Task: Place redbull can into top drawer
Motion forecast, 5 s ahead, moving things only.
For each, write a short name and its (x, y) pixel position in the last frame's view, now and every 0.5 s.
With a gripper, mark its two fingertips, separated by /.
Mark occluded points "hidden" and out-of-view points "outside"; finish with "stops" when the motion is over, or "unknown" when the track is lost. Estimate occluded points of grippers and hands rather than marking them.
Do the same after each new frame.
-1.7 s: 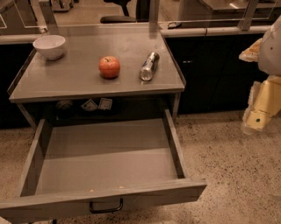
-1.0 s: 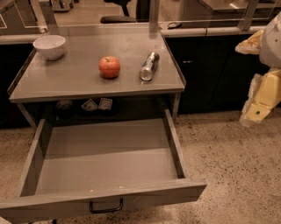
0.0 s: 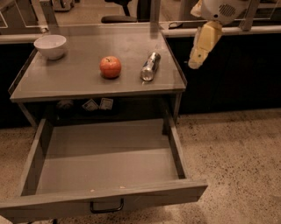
robot gripper: (193, 66)/(192, 13) (181, 63)/(183, 15) (172, 65)/(173, 21) (164, 68)/(163, 29) (158, 72)/(155, 34) (152, 76)/(148, 40) (146, 81)/(140, 45) (148, 80)/(138, 44) (150, 81)/(137, 43) (150, 80)/(136, 45) (148, 77)/(136, 50)

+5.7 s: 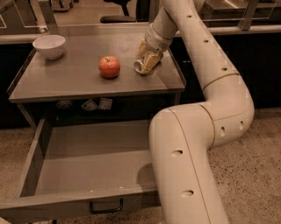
silver and blue Red Bull can: (148, 62) (150, 61) (149, 60) (143, 50) (138, 40) (136, 33) (137, 31) (134, 23) (153, 11) (177, 1) (188, 5)
robot gripper: (144, 72)/(137, 57) (143, 71)/(136, 58) (141, 70)/(135, 56) (134, 60)/(129, 47) (127, 50)/(123, 37) (123, 43)/(121, 30) (121, 40)/(119, 27) (116, 34)/(115, 19) (132, 18)/(132, 8) (153, 5)/(154, 0) (164, 8)/(167, 0)

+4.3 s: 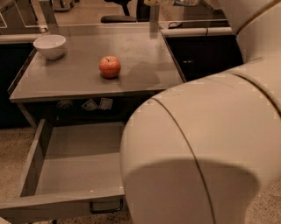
silver and blue Red Bull can: (173, 0) (184, 4) (195, 8) (197, 15) (192, 24) (189, 30) (179, 34) (173, 40) (174, 52) (166, 84) (163, 98)
robot gripper: (150, 4)/(150, 0) (161, 7)/(163, 0) (171, 10)/(175, 0) (174, 15)/(179, 3) (171, 22)/(176, 10) (170, 25)/(175, 14) (160, 25)/(165, 15) (154, 30)/(159, 20) (157, 42)/(161, 32) (151, 77)/(155, 66) (149, 90)/(153, 79)

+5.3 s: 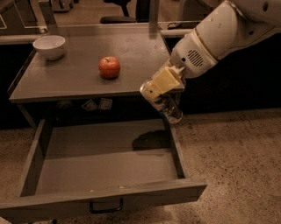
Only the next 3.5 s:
silver and blue Red Bull can: (162, 102) (147, 130) (141, 145) (142, 152) (149, 153) (153, 154) (152, 153) (152, 151)
robot gripper: (148, 95)/(151, 84) (134, 123)/(137, 114) (128, 139)/(132, 129) (129, 145)/(132, 136) (135, 146)/(138, 137) (138, 146)/(142, 138) (137, 144)/(141, 136) (138, 144)/(141, 135)

